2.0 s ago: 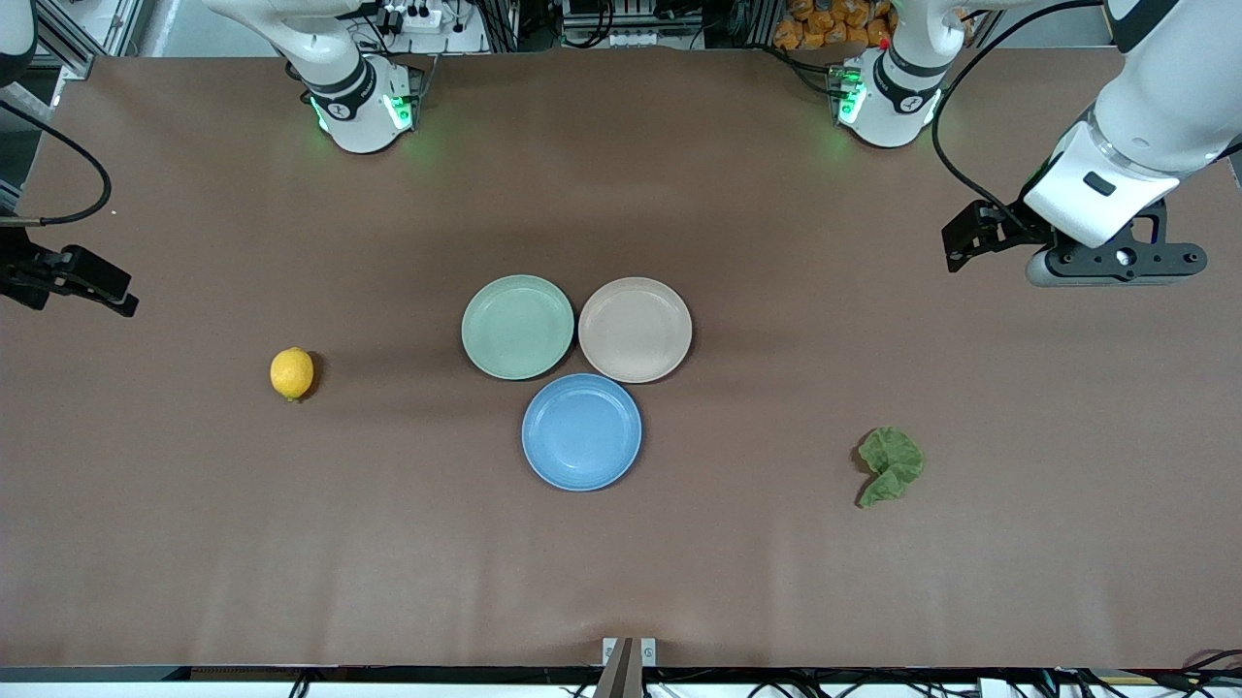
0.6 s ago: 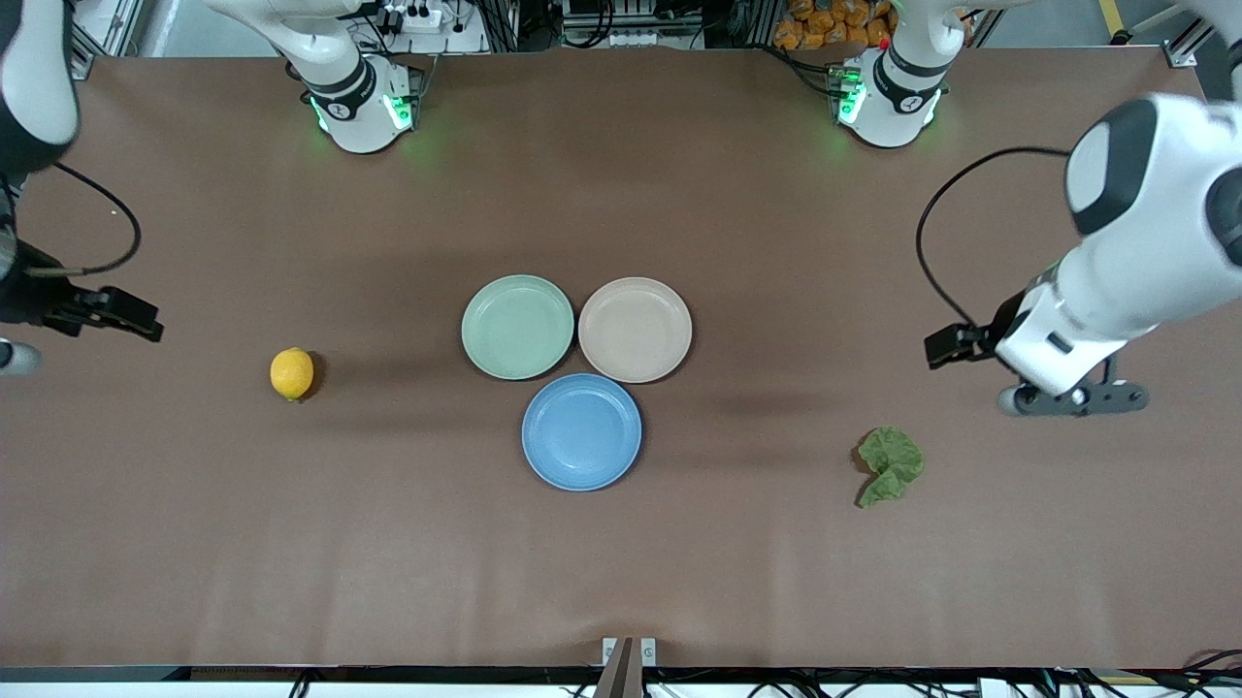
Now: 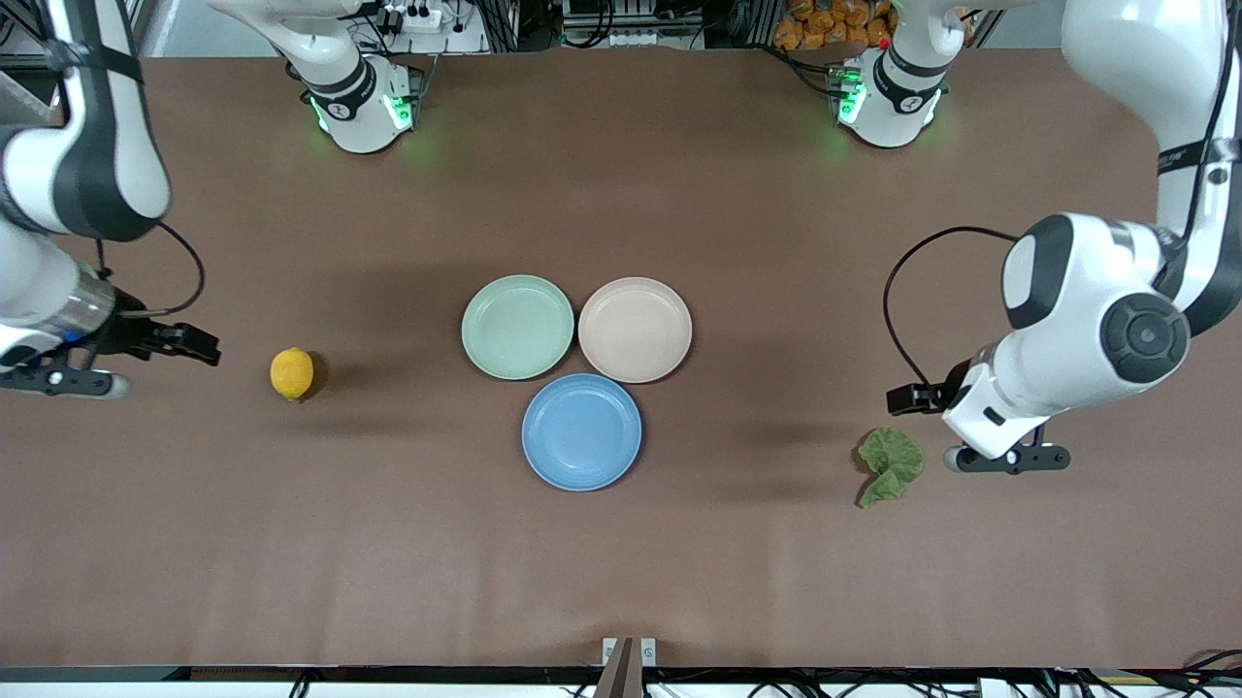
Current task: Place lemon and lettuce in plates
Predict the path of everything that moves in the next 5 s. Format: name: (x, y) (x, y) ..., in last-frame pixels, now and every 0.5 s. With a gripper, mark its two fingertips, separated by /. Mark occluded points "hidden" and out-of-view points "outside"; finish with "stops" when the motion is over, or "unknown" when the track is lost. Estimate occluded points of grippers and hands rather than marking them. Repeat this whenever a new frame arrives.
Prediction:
yellow lemon: (291, 372) (291, 372) (291, 372) (291, 376) (295, 378) (336, 387) (419, 396) (518, 409) (573, 421) stops
green lettuce leaf: (889, 465) (889, 465) (889, 465) (889, 465) (889, 465) (889, 465) (894, 464) (880, 422) (840, 380) (780, 342) (721, 308)
robot's left gripper: (896, 410)/(958, 408) (882, 429)/(940, 428) (871, 448)/(927, 448) (860, 459)/(913, 462) (861, 462)/(911, 466) (879, 469)/(893, 470) (894, 474)/(896, 474) (880, 427)/(882, 428) (836, 374)/(838, 374) (771, 335)/(773, 335) (718, 298)/(720, 298)
robot's right gripper: (153, 355)/(215, 360) (215, 365)/(271, 365) (245, 372)/(296, 370) (262, 379)/(311, 377) (279, 381)/(312, 381) (321, 394)/(355, 394) (405, 400)/(441, 400) (511, 415)/(546, 416) (566, 427)/(599, 424) (568, 433)/(602, 430) (545, 441)/(594, 438)

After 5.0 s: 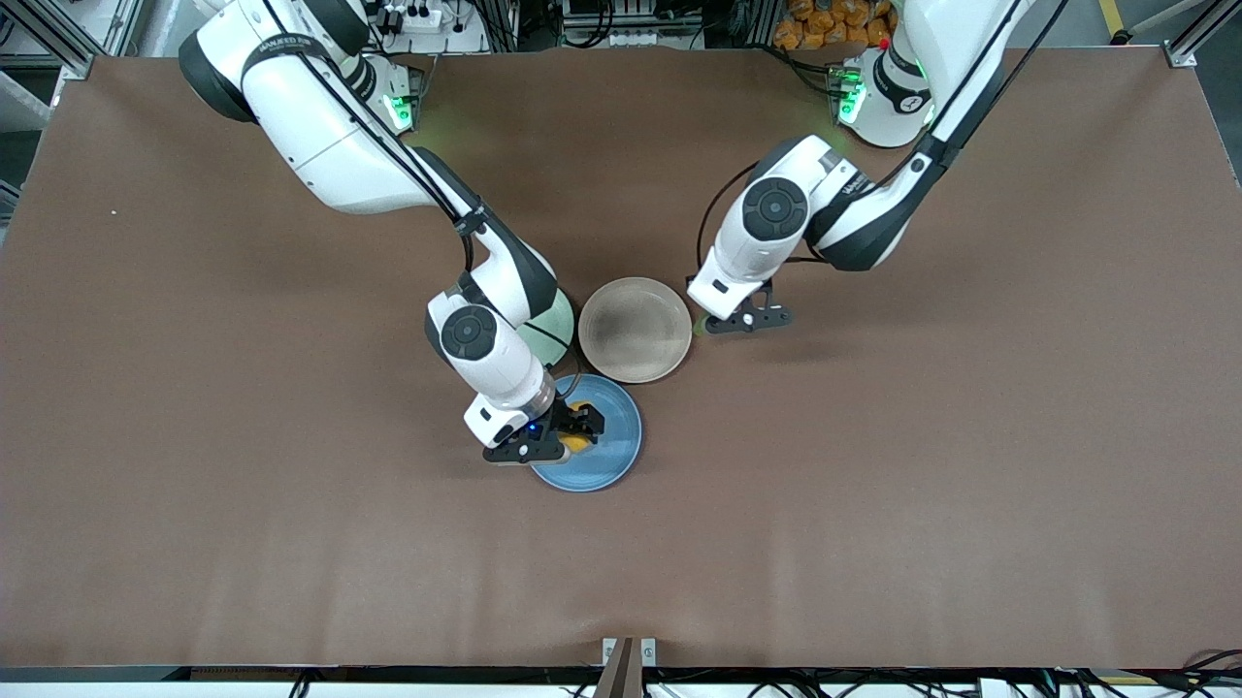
yellow lemon: (574, 429) (552, 423) stops
green lettuce leaf: (718, 306) (666, 286) (638, 305) stops
robot's left gripper: (716, 296)/(718, 296) (665, 273)/(667, 273) (634, 293)/(659, 291) (659, 354)/(709, 341) (737, 421)/(787, 400) (811, 437)/(863, 416) (880, 377)/(940, 364) (868, 311)/(925, 298) (906, 318)/(968, 306) (961, 267)/(1036, 260) (985, 228)/(1068, 230)
robot's right gripper: (544, 441)/(593, 438) (510, 425)/(565, 427) (424, 446)/(483, 443) (288, 429)/(350, 421) (169, 408)/(233, 401) (93, 351)/(162, 349) (19, 295)/(99, 295) outside/(65, 281) outside/(62, 278) outside/(80, 277) outside/(83, 276)

